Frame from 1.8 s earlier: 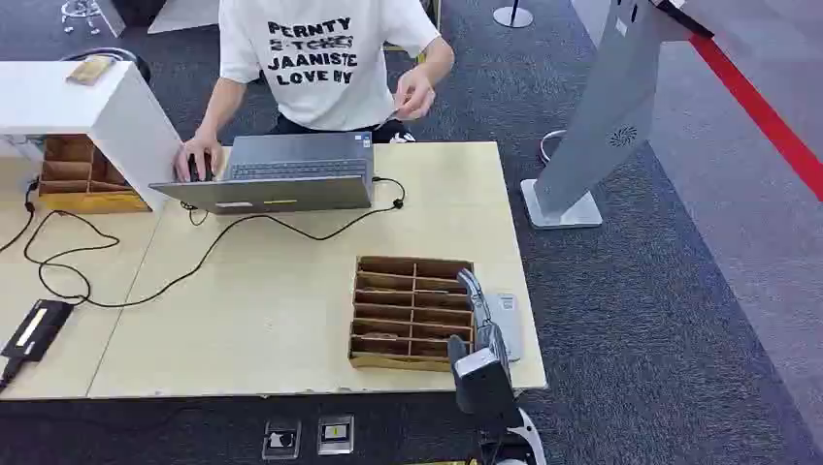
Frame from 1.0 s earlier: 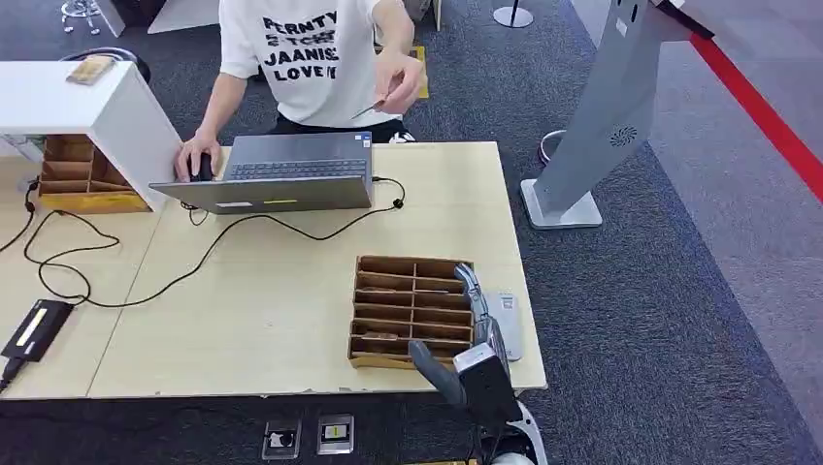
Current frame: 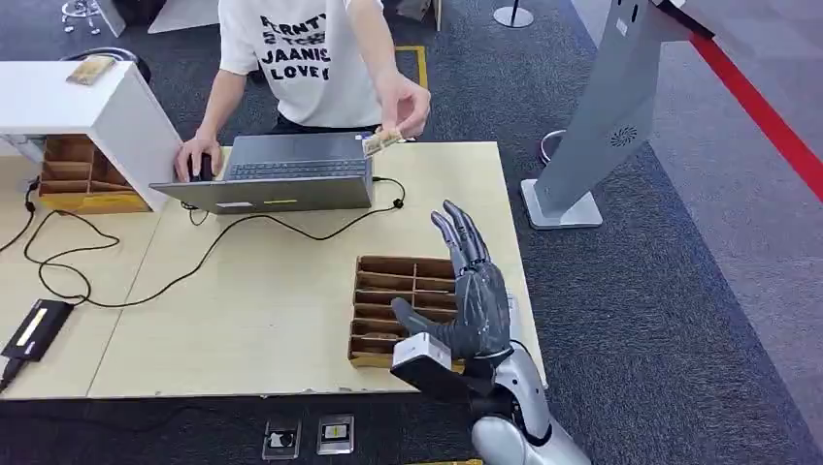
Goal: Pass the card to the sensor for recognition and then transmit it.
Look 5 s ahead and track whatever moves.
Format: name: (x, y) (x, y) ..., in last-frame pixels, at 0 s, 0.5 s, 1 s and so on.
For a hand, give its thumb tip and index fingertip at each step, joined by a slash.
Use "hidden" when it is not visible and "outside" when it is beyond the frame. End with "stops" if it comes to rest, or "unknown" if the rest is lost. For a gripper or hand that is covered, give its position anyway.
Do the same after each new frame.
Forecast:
yellow patterned card: (382, 141) (387, 161) (381, 186) (370, 214) (365, 227) (364, 230) (373, 231) (400, 227) (427, 222) (480, 232) (519, 258)
robot hand: (396, 302)/(435, 215) (392, 273)/(409, 188) (382, 260)/(387, 177) (364, 257)/(365, 177) (357, 249)/(354, 188) (357, 239)/(352, 209) (368, 230)/(361, 218) (395, 224)/(390, 212) (422, 218)/(418, 206) (475, 228)/(475, 213) (514, 255)/(517, 239)
human hand on the right: (388, 130)/(397, 134) (397, 149)/(407, 153) (395, 171)/(408, 174) (385, 193)/(400, 194) (394, 203)/(408, 202) (415, 204)/(429, 204) (434, 203)/(447, 204) (448, 198)/(461, 200) (462, 193)/(475, 195) (461, 196)/(473, 195) (465, 200)/(474, 197)

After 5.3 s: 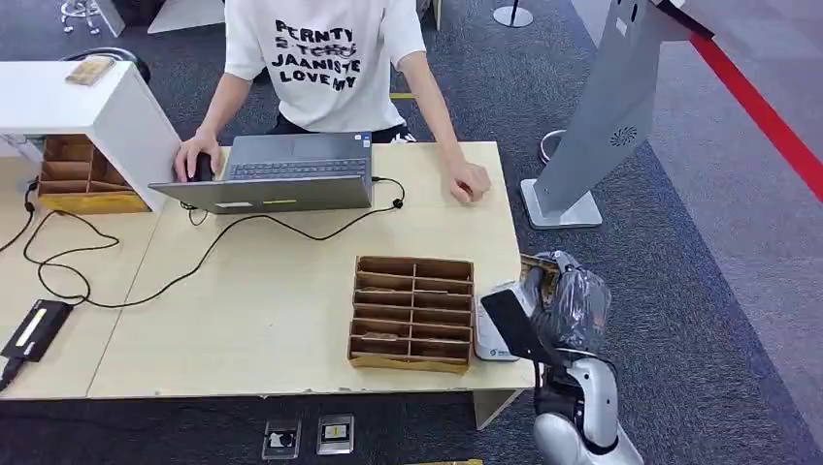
yellow patterned card: (540, 275) (528, 284) (516, 294) (522, 295) hidden (512, 313) (512, 325) (510, 328) (507, 330) (502, 332) (500, 333)
robot hand: (535, 271)/(539, 257) (524, 280)/(525, 266) (513, 290)/(512, 274) (519, 292)/(519, 278) (517, 293)/(519, 279) (514, 304)/(518, 288) (516, 315)/(519, 297) (516, 317)/(519, 300) (513, 321)/(517, 304) (509, 324)/(514, 306) (507, 325)/(512, 307)

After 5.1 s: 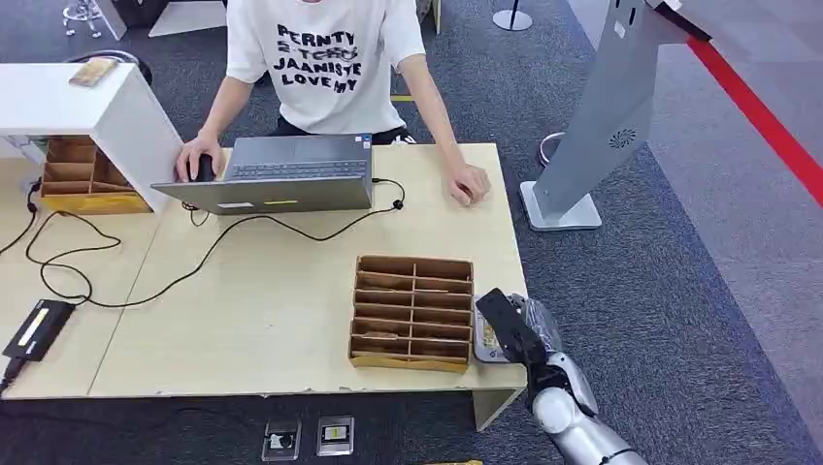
yellow patterned card: (500, 333) (503, 314) (506, 295) (477, 276) (441, 256) (383, 232) (360, 222) (367, 214) (378, 211) (419, 195) (453, 181)
robot hand: (507, 325)/(512, 307) (504, 307)/(506, 290) (502, 289)/(501, 273) (473, 269)/(468, 254) (437, 248)/(430, 234) (379, 230)/(370, 213) (355, 217)/(347, 203) (363, 210)/(356, 194) (370, 226)/(367, 171) (366, 247)/(373, 165) (363, 263)/(372, 176)
human hand on the right: (467, 203)/(475, 198) (467, 203)/(475, 198) (467, 203)/(475, 198) (448, 192)/(457, 190) (424, 179)/(436, 181) (352, 131)/(365, 136) (360, 166)/(379, 177) (371, 192)/(387, 198) (385, 198)/(398, 202) (425, 180)/(437, 185) (453, 168)/(464, 178)

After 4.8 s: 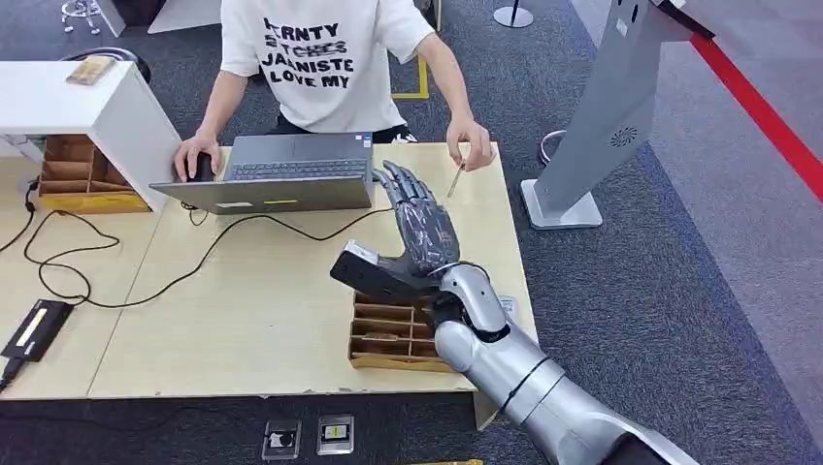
yellow patterned card: (457, 179) (447, 185) (457, 173) (449, 177) (458, 181) (449, 164) (448, 171) (447, 173) (451, 171) (459, 173) (454, 162)
robot hand: (361, 256)/(375, 172) (365, 274)/(368, 182) (377, 277)/(397, 188) (408, 302)/(423, 215) (431, 324)/(440, 239) (451, 344)/(457, 257) (445, 352)/(447, 262) (437, 356)/(436, 274) (430, 357)/(426, 313) (426, 361)/(420, 335) (431, 364)/(427, 343)
human hand on the right: (458, 162)/(468, 168) (445, 176)/(458, 193) (447, 171)/(460, 179) (442, 170)/(455, 181) (447, 167)/(459, 170) (444, 163)/(460, 166) (441, 171)/(458, 171) (441, 176)/(455, 181) (446, 171)/(457, 177) (451, 172)/(463, 176) (450, 168)/(462, 170)

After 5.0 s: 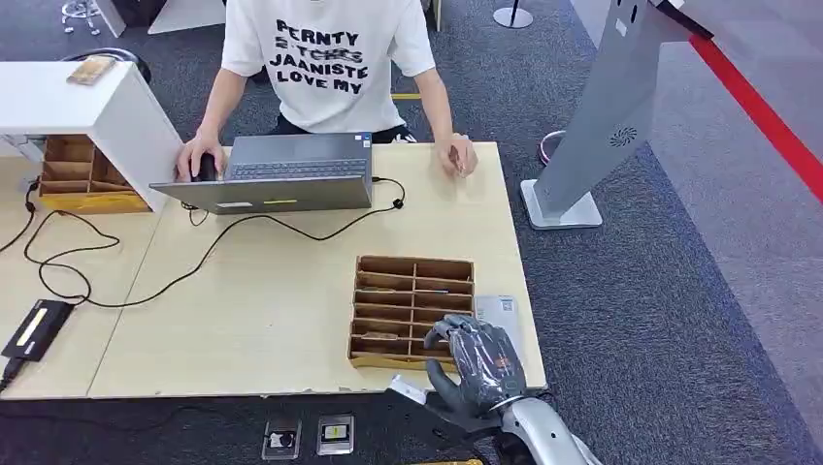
yellow patterned card: (454, 162) (467, 173) (460, 180) (446, 184) (458, 170) (461, 165) (461, 170) (459, 171) (457, 171) (463, 169) (463, 175)
thin key card: (440, 342) (440, 342) (440, 342) (440, 342) (440, 342) (440, 342) (440, 342) (443, 342) (447, 342) (447, 342) (455, 334)
robot hand: (431, 364)/(427, 343) (435, 365)/(430, 343) (435, 366)/(430, 340) (433, 362)/(427, 337) (435, 360)/(428, 330) (440, 355)/(434, 324) (451, 351)/(446, 321) (457, 349)/(452, 326) (460, 346)/(457, 332) (462, 346)/(458, 334) (466, 338)/(462, 325)
human hand on the right: (450, 168)/(462, 170) (450, 167)/(462, 173) (454, 168)/(467, 170) (441, 180)/(454, 188) (453, 175)/(463, 176) (455, 173)/(465, 171) (455, 170)/(465, 170) (454, 173)/(464, 174) (453, 178)/(462, 180) (458, 171)/(469, 173) (460, 174)/(469, 176)

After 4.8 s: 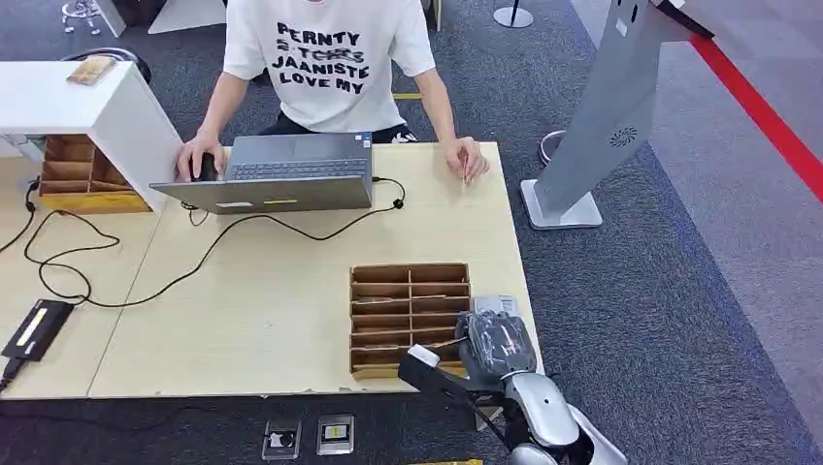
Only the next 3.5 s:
yellow patterned card: (464, 171) (462, 181) (459, 180) (457, 179) (441, 167) (415, 147) (400, 135) hidden
thin key card: (447, 342) (465, 322) (482, 302) (499, 282) (481, 239) (441, 180) (417, 145) hidden
robot hand: (463, 346)/(459, 334) (471, 326)/(467, 312) (486, 305)/(479, 294) (502, 283)/(491, 276) (484, 241)/(471, 237) (445, 185)/(430, 183) (421, 151)/(407, 146) (420, 148)/(411, 132)
human hand on the right: (459, 172)/(469, 173) (460, 177)/(469, 181) (461, 175)/(468, 181) (461, 173)/(467, 180) (442, 158)/(451, 166) (408, 135)/(426, 142) (391, 134)/(411, 138) (396, 167)/(412, 161)

